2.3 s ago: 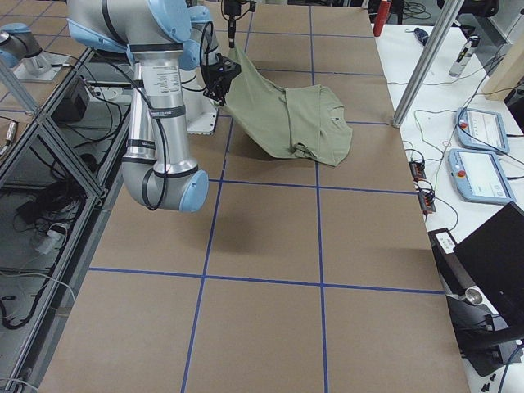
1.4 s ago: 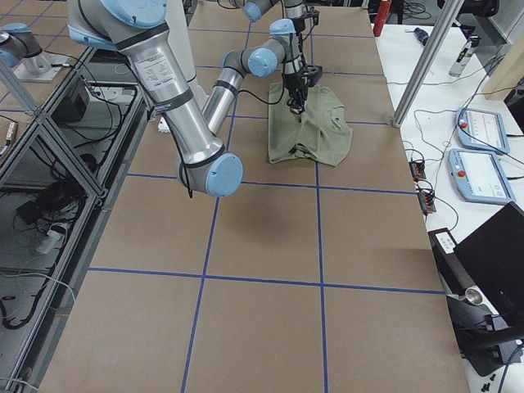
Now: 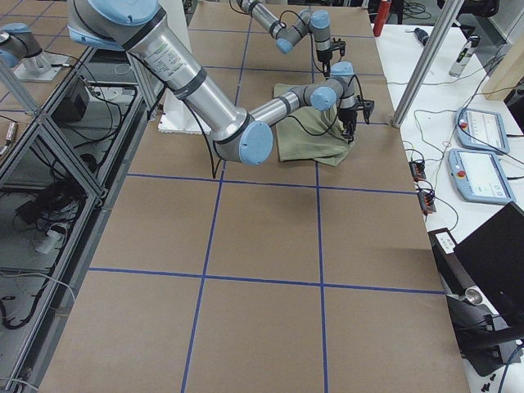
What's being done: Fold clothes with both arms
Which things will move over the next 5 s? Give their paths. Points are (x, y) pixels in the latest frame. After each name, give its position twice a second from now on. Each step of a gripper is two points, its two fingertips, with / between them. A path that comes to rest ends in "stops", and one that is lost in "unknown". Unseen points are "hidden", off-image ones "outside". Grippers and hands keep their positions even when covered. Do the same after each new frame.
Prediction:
olive green shirt: (312, 124) (312, 124) (312, 124) (313, 124) (313, 124) (312, 123) (312, 122) (313, 119) (318, 110) (324, 100) (327, 94)
robot's left gripper: (327, 82)/(327, 82) (329, 80)/(329, 84) (316, 68)/(314, 76) (284, 75)/(282, 81) (279, 84)/(277, 91) (279, 87)/(278, 92) (279, 89)/(279, 90) (300, 74)/(300, 74) (329, 59)/(329, 59) (349, 57)/(349, 58) (349, 49)/(346, 56)
robot's right gripper: (351, 144)/(351, 144) (352, 148)/(351, 152) (346, 140)/(343, 153) (341, 140)/(339, 155) (341, 140)/(339, 155) (341, 140)/(339, 155) (341, 140)/(339, 155) (341, 140)/(339, 155) (341, 139)/(338, 154) (341, 132)/(338, 147) (344, 116)/(343, 130)

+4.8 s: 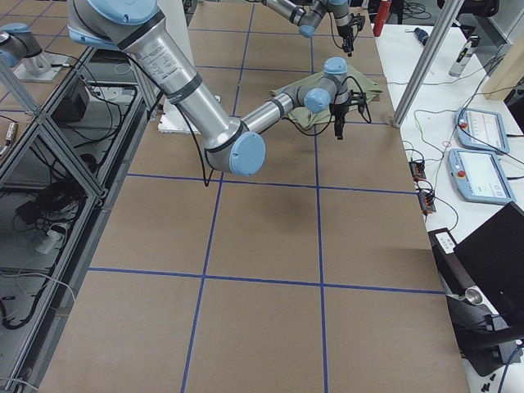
olive green shirt: (327, 95) (327, 94) (328, 95) (329, 95) (329, 95) (329, 95) (329, 95) (328, 94) (321, 100) (309, 108) (301, 115)
robot's left gripper: (351, 53)/(350, 57) (348, 45)/(343, 54) stops
robot's right gripper: (342, 125)/(340, 140) (345, 112)/(344, 126) (338, 109)/(339, 122) (334, 111)/(334, 122) (333, 113)/(334, 121) (333, 115)/(334, 121) (333, 116)/(334, 122) (333, 116)/(333, 117) (322, 112)/(323, 113) (294, 116)/(294, 117) (277, 130)/(277, 131)

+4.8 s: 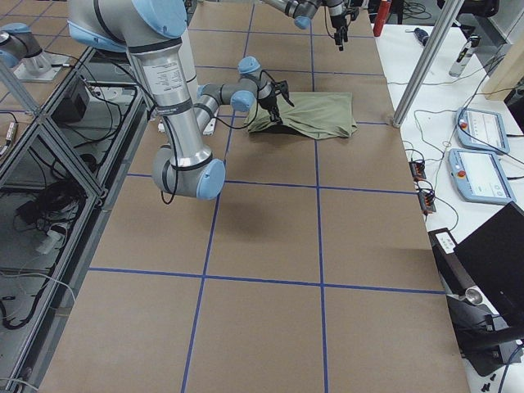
olive green shirt: (303, 113) (299, 117) (296, 121) stops
robot's left gripper: (345, 44)/(341, 52) (345, 44)/(341, 52) (344, 44)/(340, 52) (343, 45)/(339, 52) (343, 45)/(339, 52) (343, 45)/(339, 52) (343, 45)/(338, 52) (343, 45)/(338, 52) (343, 44)/(339, 52) (342, 45)/(338, 52) (324, 49)/(322, 53)
robot's right gripper: (281, 123)/(281, 123) (276, 138)/(276, 138) (279, 131)/(279, 140) (277, 114)/(278, 127) (268, 122)/(270, 133) (268, 128)/(269, 132) (267, 128)/(267, 128) (270, 134)/(270, 134) (270, 145)/(270, 146) (282, 130)/(283, 139) (286, 116)/(285, 131)

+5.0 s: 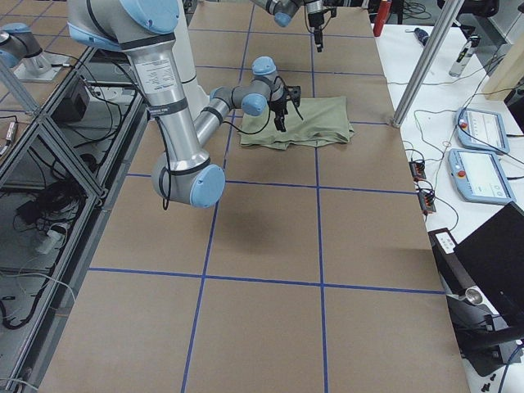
robot's left gripper: (321, 50)/(320, 54) (280, 68)/(281, 70) (254, 88)/(257, 89) (248, 95)/(252, 97) (247, 97)/(251, 100) (248, 101)/(251, 103) (248, 100)/(251, 102) (246, 99)/(249, 101) (245, 100)/(247, 103) stops
robot's right gripper: (286, 115)/(284, 131) (274, 119)/(269, 138) (272, 121)/(266, 139) stops

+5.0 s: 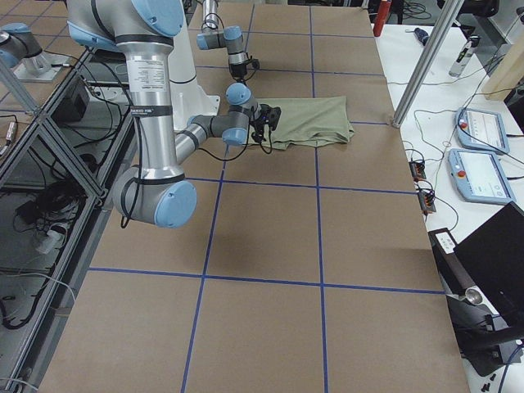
olive green shirt: (296, 121) (296, 121) (296, 121) (296, 121) (296, 120) (297, 120) (290, 119) (283, 118) (278, 118) (282, 121) (288, 121)
robot's left gripper: (245, 103)/(245, 103) (244, 102)/(245, 102) (244, 100)/(244, 100) (243, 98)/(243, 98) (243, 98)/(243, 98) (243, 98)/(243, 98) (242, 97)/(243, 97) (235, 77)/(235, 77) (246, 71)/(246, 71) (273, 87)/(273, 87) (287, 94)/(287, 95)
robot's right gripper: (271, 122)/(265, 140) (269, 124)/(257, 139) (261, 122)/(247, 134) (257, 128)/(244, 139) (259, 129)/(246, 139) (258, 131)/(254, 135) (258, 126)/(257, 127) (247, 101)/(246, 102) (248, 98)/(247, 99) (271, 108)/(270, 109) (297, 114)/(297, 115)

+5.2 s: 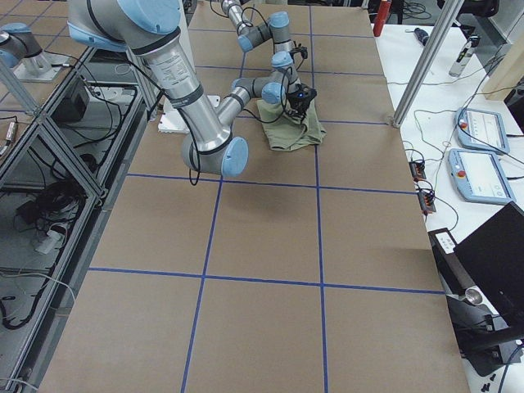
robot's left gripper: (290, 94)/(290, 94) (298, 92)/(298, 92) (299, 94)/(299, 94) (299, 94)/(299, 94) (301, 90)/(301, 93) (308, 75)/(306, 82) (310, 72)/(307, 79) (310, 72)/(308, 79) (310, 71)/(307, 78) (307, 73)/(306, 79) (292, 87)/(292, 95)
robot's right gripper: (304, 118)/(304, 119) (313, 122)/(312, 123) (314, 123)/(313, 124) (316, 125)/(315, 126) (321, 121)/(315, 129) (311, 107)/(303, 121) (287, 115)/(284, 128) (300, 121)/(299, 133) (328, 126)/(328, 137) (354, 132)/(356, 142) (356, 129)/(359, 141)

